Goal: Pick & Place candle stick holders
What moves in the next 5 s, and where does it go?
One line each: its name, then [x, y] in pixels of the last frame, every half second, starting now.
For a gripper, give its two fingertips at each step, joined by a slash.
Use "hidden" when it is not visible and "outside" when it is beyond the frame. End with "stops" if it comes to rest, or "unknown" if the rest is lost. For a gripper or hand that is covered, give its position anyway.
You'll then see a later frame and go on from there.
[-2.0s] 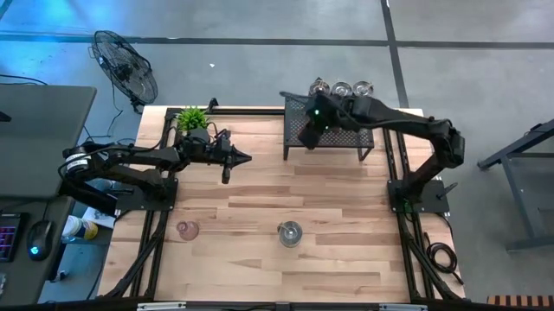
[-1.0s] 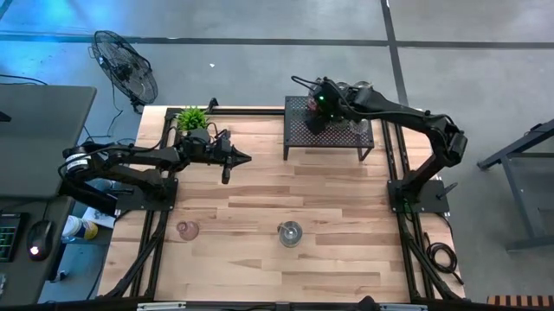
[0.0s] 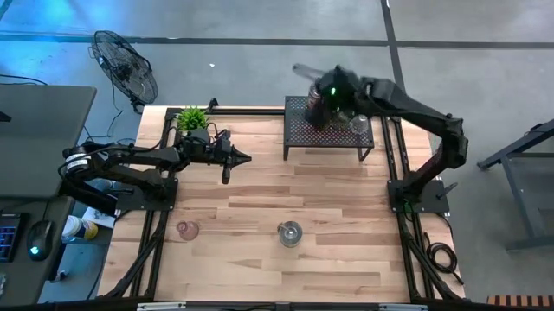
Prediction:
silver drink can: [290, 233] [290, 233] [290, 233] [290, 229] [289, 224] [289, 204] [286, 194] hidden hidden hidden hidden
robot's right gripper: [313, 103]/[322, 94] [297, 195]/[298, 191] [294, 241]/[292, 229] [298, 247]/[295, 240] [291, 230]/[290, 230] [286, 208]/[286, 208] [285, 192]/[285, 192] [285, 194]/[285, 194] stops

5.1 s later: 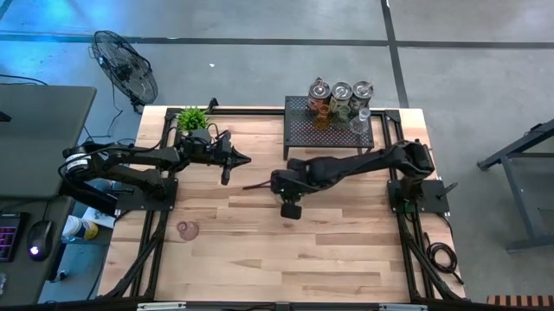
silver drink can: hidden [274, 169] [284, 117] [290, 103] [293, 103] [294, 101] [295, 99] stops
robot's left gripper: [251, 160]/[251, 161] [251, 160]/[251, 161] [251, 160]/[251, 161] [251, 160]/[251, 161] [251, 160]/[251, 161] [251, 160]/[251, 161] [251, 160]/[251, 161] [251, 160]/[251, 161] [251, 160]/[251, 161] [248, 166]/[248, 167] [240, 181]/[239, 182]
robot's right gripper: [284, 194]/[284, 193] [276, 167]/[276, 166] [283, 117]/[283, 117] [291, 99]/[291, 99] [291, 100]/[291, 100] [289, 105]/[289, 105] [289, 104]/[289, 104] [290, 99]/[290, 99] [292, 105]/[292, 105] [265, 146]/[265, 146] [279, 158]/[279, 158]

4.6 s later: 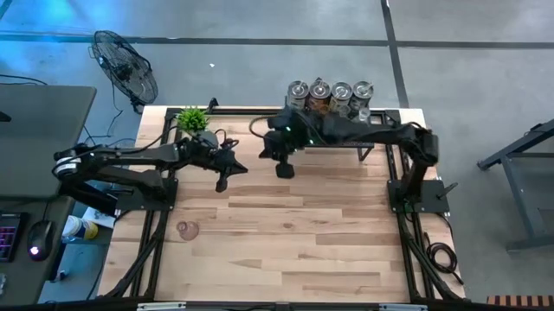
pink glass candle holder: [187, 230] [187, 230] [187, 230] [187, 230] hidden hidden hidden hidden hidden [290, 190] [290, 190]
robot's left gripper: [248, 170]/[248, 170] [234, 185]/[234, 186] [207, 205]/[207, 207] [182, 214]/[190, 227] [176, 213]/[190, 227] [177, 223]/[188, 234] [190, 223]/[196, 230] [254, 183]/[257, 192] [284, 181]/[284, 190] [286, 174]/[286, 190] [276, 182]/[276, 183]
robot's right gripper: [260, 155]/[260, 155] [292, 159]/[292, 159] [314, 172]/[314, 172] [317, 174]/[317, 174] [317, 175]/[317, 175] [317, 175]/[317, 175] [317, 175]/[317, 175] [317, 175]/[317, 175] [317, 174]/[317, 174] [317, 174]/[317, 174] [311, 175]/[311, 175]

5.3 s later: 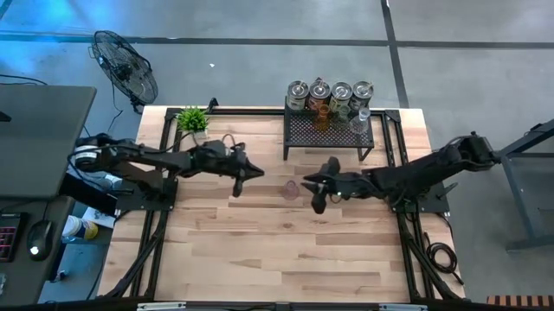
pink glass candle holder: [290, 190] [290, 190] [290, 190] [290, 190] [290, 190] [289, 185] hidden hidden hidden hidden [301, 118]
robot's left gripper: [265, 173]/[265, 175] [258, 169]/[258, 170] stops
robot's right gripper: [302, 182]/[304, 178] [289, 189]/[296, 177] [288, 186]/[296, 173] [286, 189]/[294, 175] [281, 193]/[286, 181] [279, 188]/[282, 180] [283, 125]/[289, 118] [294, 112]/[300, 105] [293, 112]/[300, 105] [290, 109]/[299, 99] [293, 125]/[296, 118]

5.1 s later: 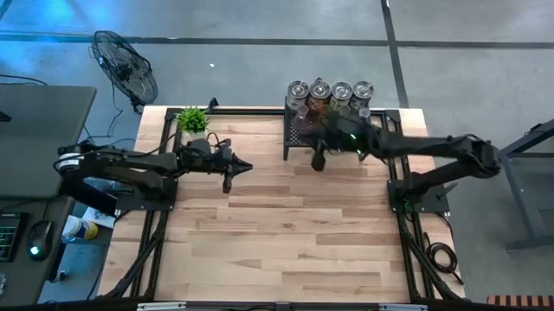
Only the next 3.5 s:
robot's left gripper: [253, 166]/[253, 168] [243, 165]/[243, 167] [227, 164]/[228, 166] [219, 163]/[219, 164] stops
robot's right gripper: [295, 134]/[296, 131] [326, 162]/[326, 162] [345, 159]/[345, 159] [352, 150]/[352, 150] [354, 145]/[354, 145] stops

